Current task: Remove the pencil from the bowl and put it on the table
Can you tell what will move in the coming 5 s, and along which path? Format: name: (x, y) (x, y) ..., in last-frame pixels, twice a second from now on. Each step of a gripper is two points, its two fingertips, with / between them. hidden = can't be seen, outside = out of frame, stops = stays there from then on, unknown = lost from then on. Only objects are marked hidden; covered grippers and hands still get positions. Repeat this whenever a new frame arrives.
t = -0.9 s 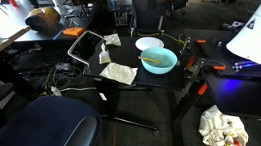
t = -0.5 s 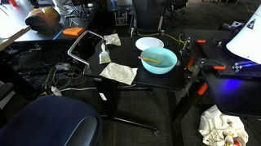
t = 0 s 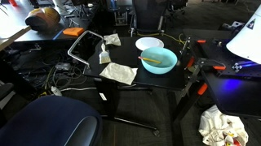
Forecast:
yellow pencil: (150, 60) (150, 60) (150, 60) (150, 60) (150, 60) (149, 60) (149, 60) (148, 59) (148, 59) (146, 48) (138, 32)
black robot gripper: outside outside (155, 27)/(164, 30) (155, 31)/(162, 39) (153, 38)/(160, 47) (151, 45)/(158, 55) (149, 50)/(153, 58) (146, 56)/(149, 61) (146, 58)/(146, 61) (143, 47)/(143, 50) (135, 30)/(133, 33)

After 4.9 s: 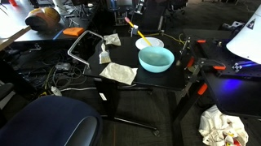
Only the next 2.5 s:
yellow pencil: (139, 32) (132, 35) (125, 38) (119, 42) (117, 49) (115, 55)
black robot gripper: (136, 30)/(134, 32) (129, 31)/(129, 33) (122, 33)/(124, 34) (115, 36)/(119, 35) (111, 42)/(119, 41) (108, 47)/(119, 46)

